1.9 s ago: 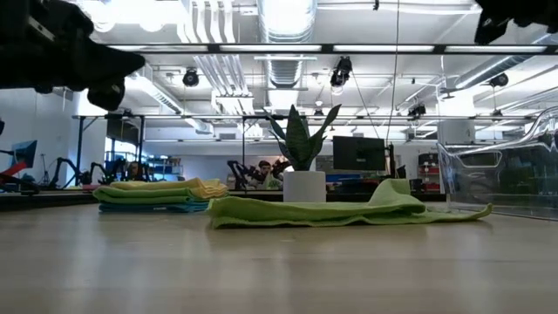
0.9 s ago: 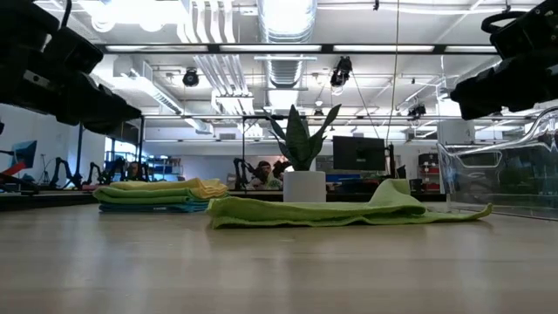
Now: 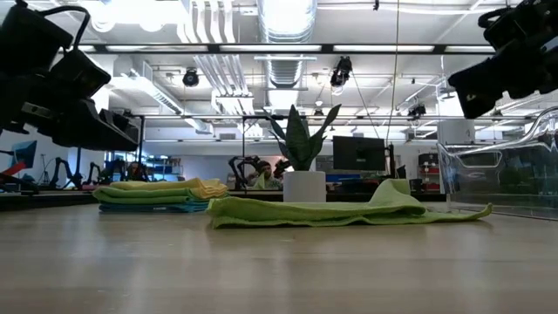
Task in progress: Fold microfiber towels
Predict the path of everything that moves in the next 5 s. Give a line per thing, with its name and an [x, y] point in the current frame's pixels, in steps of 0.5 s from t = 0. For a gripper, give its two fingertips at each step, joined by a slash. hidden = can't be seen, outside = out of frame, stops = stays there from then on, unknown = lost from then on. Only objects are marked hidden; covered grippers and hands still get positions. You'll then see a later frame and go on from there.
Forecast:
robot's left gripper: [131, 161]/[131, 161] [126, 175]/[126, 175] [118, 195]/[118, 195] [109, 214]/[109, 214] [110, 219]/[110, 219] [118, 212]/[118, 212] stops
robot's right gripper: [449, 84]/[449, 84] [448, 37]/[448, 37] outside outside outside outside outside outside outside outside [396, 45]/[396, 46]

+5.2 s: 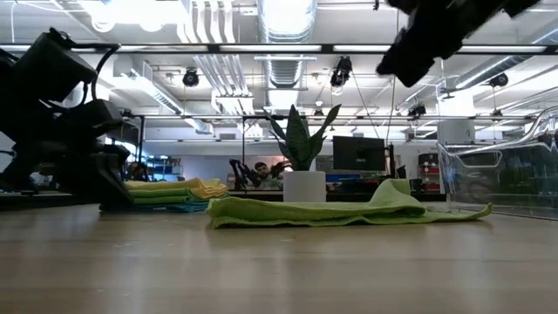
robot's left gripper: [128, 206]/[128, 206] [134, 201]/[134, 201] [135, 200]/[135, 200] [169, 129]/[169, 129] [242, 121]/[242, 121] [263, 215]/[263, 215] [261, 218]/[261, 218] [260, 219]/[260, 219] [256, 222]/[256, 222] [254, 225]/[254, 225] [247, 226]/[247, 226]
robot's right gripper: [377, 72]/[377, 72] [417, 151]/[417, 151] [419, 193]/[419, 193] [409, 159]/[409, 159] [414, 209]/[414, 209] [389, 155]/[389, 155] [418, 208]/[410, 205] [403, 214]/[400, 212] [413, 209]/[412, 209] [413, 211]/[408, 209] [435, 192]/[435, 192]

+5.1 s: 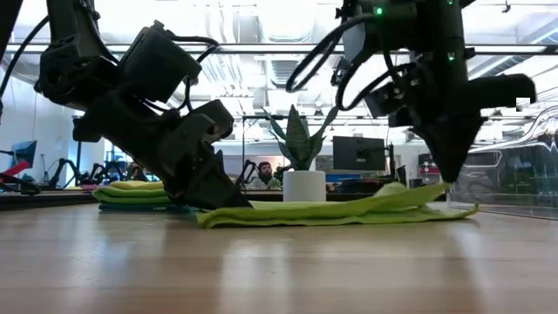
green microfiber towel: [343, 211] [332, 213] [320, 214] [269, 216] [283, 212] [312, 203] [321, 183] [318, 183] [315, 183] [312, 185] [306, 189]
robot's left gripper: [245, 227]/[245, 227] [243, 222]/[243, 222] [219, 236]/[219, 236] [169, 219]/[169, 219] [180, 206]/[180, 206] [192, 213]/[192, 213] [267, 180]/[267, 180] [281, 207]/[281, 207] [271, 157]/[271, 157] [206, 160]/[206, 160] [239, 198]/[239, 198]
robot's right gripper: [450, 183]/[450, 183] [488, 204]/[484, 204] [419, 191]/[428, 188] [368, 193]/[386, 197] [369, 223]/[384, 225] [378, 181]/[378, 181] [349, 147]/[349, 147] [347, 147]/[347, 147] [343, 144]/[343, 144] [344, 157]/[344, 157] [308, 151]/[308, 151]

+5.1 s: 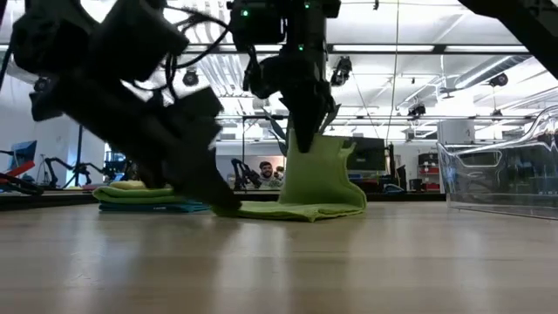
green microfiber towel: [305, 189] [303, 197] [293, 201] [283, 204] [276, 207] [273, 207] [264, 208] [264, 208] [264, 208] [265, 202] [266, 190]
robot's left gripper: [238, 207]/[238, 207] [236, 219]/[236, 219] [203, 170]/[203, 170] [206, 157]/[206, 157] [271, 106]/[271, 106] [264, 212]/[273, 213] [254, 145]/[258, 138] [265, 142]/[270, 133] [265, 203]/[263, 198] [265, 216]/[264, 213] [252, 168]/[252, 168]
robot's right gripper: [305, 151]/[306, 152] [304, 179]/[304, 179] [283, 180]/[283, 180] [285, 140]/[282, 143] [303, 106]/[300, 112] [308, 203]/[306, 198] [324, 188]/[319, 184] [339, 172]/[333, 170] [364, 156]/[353, 158] [362, 162]/[353, 163] [360, 161]/[353, 160]

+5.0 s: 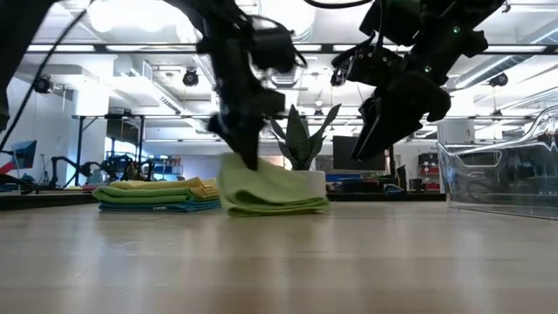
green microfiber towel: [266, 190] [215, 176] [173, 166] [167, 176] [161, 178] [164, 179] [169, 179] [169, 179] [169, 179] [172, 178] [174, 177]
robot's left gripper: [252, 168]/[252, 168] [197, 142]/[197, 142] [147, 158]/[147, 158] [136, 177]/[142, 177] [128, 155]/[148, 157] [122, 175]/[140, 173] [140, 162]/[155, 159] [116, 162]/[124, 164] [122, 175]/[128, 180] [118, 176]/[126, 181] [136, 169]/[137, 169]
robot's right gripper: [360, 161]/[353, 160] [360, 161]/[353, 160] [359, 161]/[354, 161] [289, 140]/[292, 144] [199, 122]/[212, 127] [191, 190]/[204, 187] [189, 141]/[201, 143] [227, 106]/[234, 110] [242, 121]/[251, 125] [254, 150]/[263, 152] [250, 146]/[258, 148]

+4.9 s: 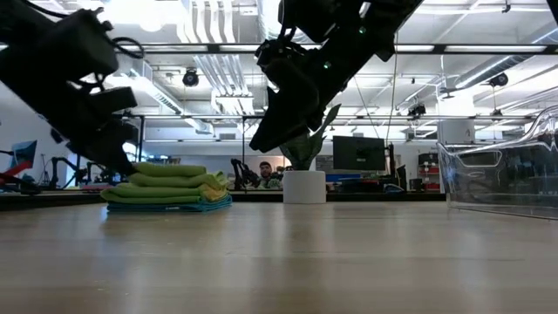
green microfiber towel: [174, 176] [172, 178] [171, 182] [169, 182] [167, 181] [164, 181] [159, 178] [164, 178] stops
robot's left gripper: [132, 172]/[133, 172] [129, 183]/[129, 183] [112, 192]/[112, 192] [112, 191]/[113, 192] [93, 169]/[96, 169] [149, 162]/[159, 164] [122, 192]/[134, 196] [140, 163]/[152, 163] [135, 168]/[148, 168] [157, 158]/[167, 158] [146, 192]/[157, 192]
robot's right gripper: [252, 148]/[260, 150] [199, 138]/[214, 142] [195, 193]/[208, 192] [200, 157]/[212, 157] [197, 182]/[209, 180] [194, 173]/[203, 171] [219, 133]/[227, 134] [183, 155]/[195, 156] [199, 184]/[209, 182] [171, 146]/[178, 148] [166, 170]/[176, 173]

